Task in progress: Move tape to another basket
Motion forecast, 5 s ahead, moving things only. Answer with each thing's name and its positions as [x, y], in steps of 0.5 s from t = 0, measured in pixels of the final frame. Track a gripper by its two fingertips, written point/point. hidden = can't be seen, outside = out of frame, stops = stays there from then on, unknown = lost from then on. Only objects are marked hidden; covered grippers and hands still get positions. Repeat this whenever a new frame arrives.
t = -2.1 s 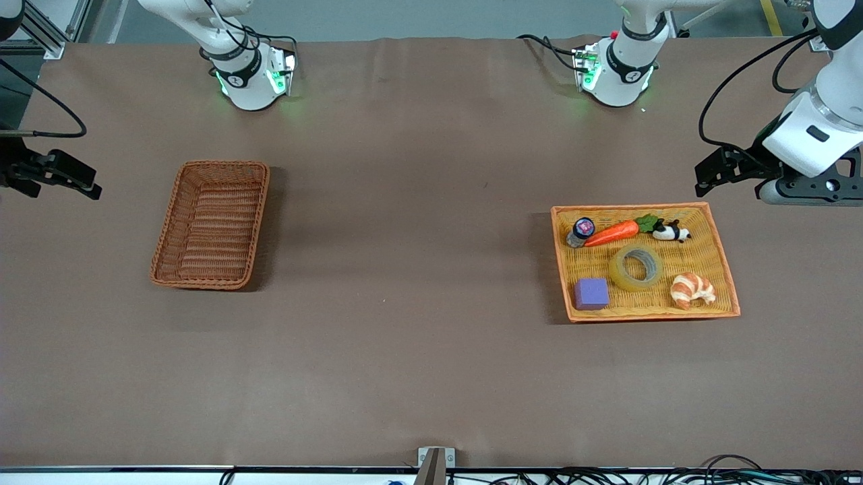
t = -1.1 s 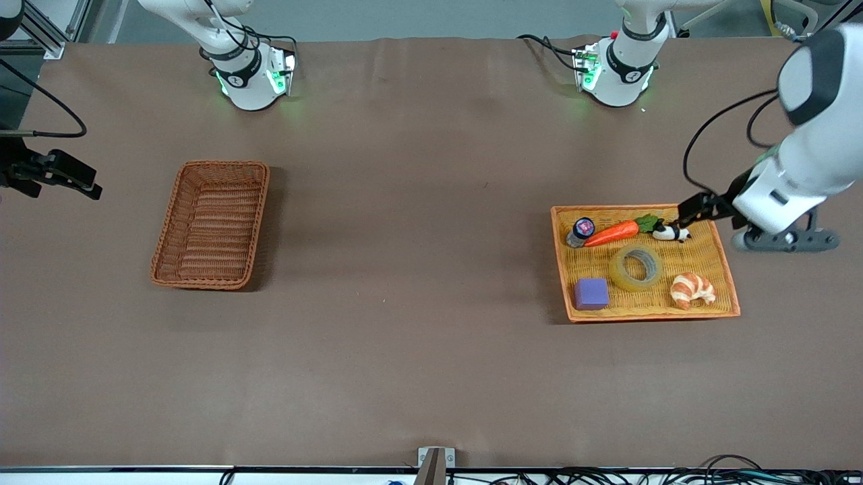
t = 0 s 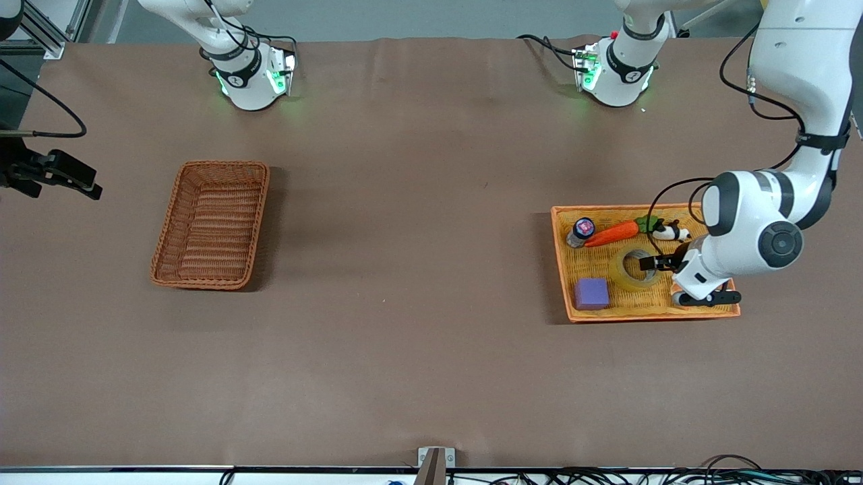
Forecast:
yellow tape roll: [635, 268] [635, 268] [643, 267] [579, 246] [495, 232] [418, 227] [390, 229] [379, 238] stops
robot's left gripper: [644, 266]/[679, 264] [637, 268]/[658, 267] [653, 268]/[661, 267] [621, 251]/[631, 252] [494, 230]/[503, 230] [431, 227]/[439, 226] [393, 227]/[402, 227] [378, 247]/[406, 248] [451, 250]/[494, 248] [577, 266]/[623, 263] [665, 237]/[717, 236]
robot's right gripper: [41, 192]/[97, 194] [41, 192]/[97, 194] [41, 192]/[97, 194] [41, 192]/[97, 194] [40, 192]/[96, 194] [41, 192]/[96, 194] [41, 193]/[97, 195] [46, 194]/[102, 196] [181, 233]/[230, 225] [308, 241]/[348, 234] [343, 243]/[377, 233]

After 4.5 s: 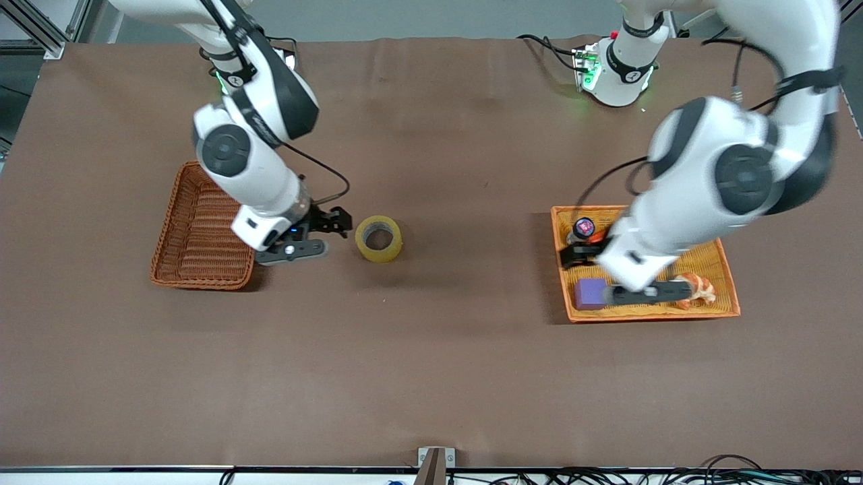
yellow tape roll: [379, 238] [379, 238] [379, 238] [371, 241] [351, 247] [306, 240] [244, 224] [211, 217] [219, 220] stops
robot's left gripper: [565, 265]/[611, 262] [662, 241]/[713, 240] [680, 189]/[735, 187] [671, 179]/[723, 178] [670, 193]/[722, 192] [679, 195]/[731, 192] [684, 197]/[737, 194] stops
robot's right gripper: [302, 241]/[343, 234] [341, 243]/[376, 233] [347, 244]/[381, 235] [357, 244]/[373, 240] [346, 246]/[354, 246] [233, 236]/[243, 236] [181, 222]/[190, 221] [194, 217]/[202, 217] [195, 223]/[211, 222] [134, 221]/[174, 220] [92, 211]/[144, 212]

